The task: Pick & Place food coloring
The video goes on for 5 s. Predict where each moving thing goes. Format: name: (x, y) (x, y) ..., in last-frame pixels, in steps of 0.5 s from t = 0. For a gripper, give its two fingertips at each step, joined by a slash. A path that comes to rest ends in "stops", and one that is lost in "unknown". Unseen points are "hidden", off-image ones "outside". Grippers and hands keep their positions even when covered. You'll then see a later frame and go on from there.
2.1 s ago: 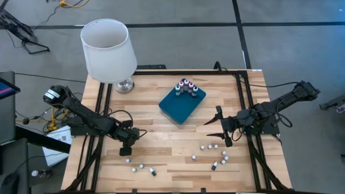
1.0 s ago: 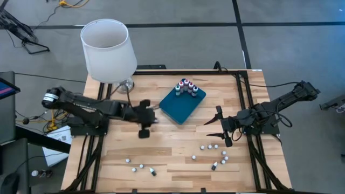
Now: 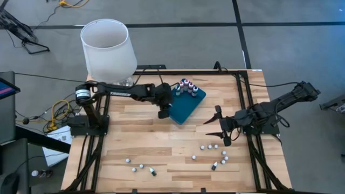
robot's left gripper: (170, 104)/(170, 106) (168, 104)/(168, 105) (167, 105)/(167, 107) (167, 104)/(167, 107) (168, 103)/(168, 106) (169, 104)/(169, 107) (166, 121)/(165, 125) (169, 136)/(167, 140) (169, 139)/(167, 144) stops
robot's right gripper: (206, 134)/(203, 124) (203, 131)/(201, 122) (201, 131)/(200, 122) (201, 131)/(200, 122) (202, 131)/(200, 122) (204, 131)/(202, 122) (210, 141)/(209, 133) (216, 146)/(216, 138) (217, 150)/(217, 142) stops

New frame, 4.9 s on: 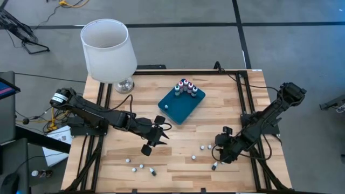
small white-capped food coloring bottle: hidden hidden hidden (216, 147) (216, 147) (216, 147) (216, 147) (216, 146) (215, 144) (212, 138) (206, 132)
robot's left gripper: (169, 139)/(167, 143) (169, 139)/(167, 143) (169, 139)/(167, 143) (169, 139)/(167, 143) (168, 139)/(166, 143) (168, 139)/(166, 143) (168, 139)/(166, 143) (168, 139)/(166, 143) (165, 123)/(165, 128) (163, 122)/(162, 127) (161, 122)/(161, 126)
robot's right gripper: (216, 150)/(217, 143) (217, 149)/(217, 145) (216, 149)/(217, 146) (216, 149)/(216, 145) (216, 149)/(216, 145) (216, 148)/(216, 144) (216, 147)/(216, 145) (217, 146)/(217, 144) (216, 143)/(216, 142) (214, 139)/(215, 137) (208, 132)/(209, 131)

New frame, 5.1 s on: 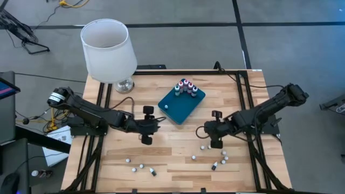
small white-capped food coloring bottle: (205, 131) (195, 119) (182, 107) (173, 103) (169, 103) stops
robot's left gripper: (160, 121)/(160, 126) (147, 113)/(147, 118) stops
robot's right gripper: (207, 131)/(207, 130) (195, 120)/(195, 118) (182, 108)/(182, 106) (173, 103)/(173, 101) (170, 103)/(170, 102) stops

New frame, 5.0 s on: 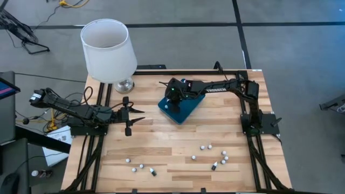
robot's left gripper: (145, 112)/(145, 117) (145, 112)/(145, 117) (145, 112)/(145, 117) (145, 112)/(145, 117) (145, 112)/(145, 117) (144, 113)/(145, 118) (144, 114)/(145, 118) (145, 121)/(144, 126) (145, 141)/(144, 146) (145, 159)/(143, 164) (142, 162)/(141, 166)
robot's right gripper: (168, 102)/(169, 100) (169, 103)/(170, 102) (169, 104)/(170, 103) (169, 105)/(169, 102) (166, 102)/(167, 98) (181, 108)/(180, 103) (201, 124)/(200, 119) (208, 136)/(208, 132) stops

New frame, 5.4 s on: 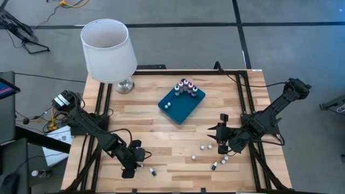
small white-capped food coloring bottle: (142, 166) (142, 166) (142, 166) (142, 166) (142, 165) (143, 163) (155, 152) (166, 123) (171, 101) (172, 106) (172, 108)
robot's left gripper: (142, 162)/(141, 166) (143, 162)/(142, 166) (142, 164)/(141, 168) (143, 163)/(141, 167) (142, 164)/(142, 166) (144, 162)/(143, 164) (155, 151)/(155, 153) (171, 122)/(171, 124) (172, 100)/(173, 102) (173, 104)/(173, 106) (172, 107)/(173, 109)

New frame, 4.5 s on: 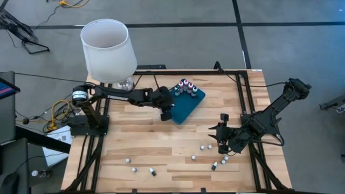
robot's left gripper: (173, 104)/(173, 106) (172, 107)/(173, 109) (172, 107)/(172, 109) (172, 107)/(172, 109) (172, 107)/(172, 108) (172, 107)/(172, 109) (172, 106)/(172, 110) (174, 102)/(174, 106) (169, 114)/(169, 119) (165, 128)/(164, 133) (167, 127)/(166, 131)
robot's right gripper: (208, 134)/(209, 129) (208, 134)/(209, 129) (208, 134)/(209, 129) (208, 134)/(209, 129) (208, 134)/(209, 129) (208, 134)/(209, 129) (208, 134)/(209, 129) (208, 134)/(209, 129) (209, 136)/(210, 131) (212, 144)/(212, 139) (212, 147)/(212, 142)

